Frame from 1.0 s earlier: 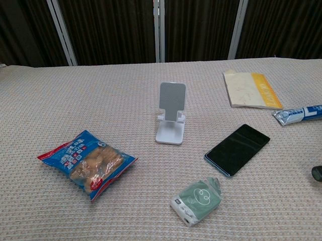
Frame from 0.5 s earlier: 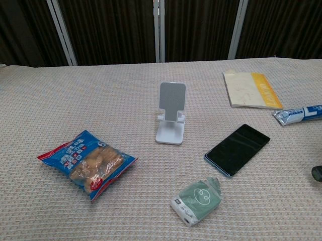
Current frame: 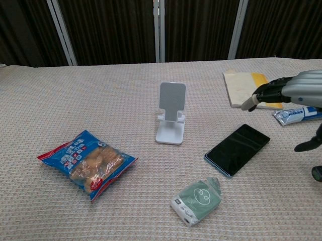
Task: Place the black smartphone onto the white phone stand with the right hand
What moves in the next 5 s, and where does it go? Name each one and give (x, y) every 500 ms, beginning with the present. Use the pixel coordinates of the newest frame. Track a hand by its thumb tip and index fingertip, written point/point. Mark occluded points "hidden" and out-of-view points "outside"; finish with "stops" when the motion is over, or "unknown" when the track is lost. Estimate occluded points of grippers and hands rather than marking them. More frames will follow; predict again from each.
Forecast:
black smartphone: (237, 150) (237, 150) (237, 150) (243, 147) (240, 103) (196, 54) (178, 71) (175, 78) (175, 85) stops
right robot hand: (296, 149)/(243, 108) (270, 159)/(221, 133) (262, 162)/(215, 142) (259, 158)/(221, 139) (256, 114)/(217, 96) (196, 94)/(169, 62) (186, 100)/(151, 89) (186, 104)/(150, 101) (187, 109)/(153, 109) (192, 108)/(141, 103) (201, 82)/(152, 69)

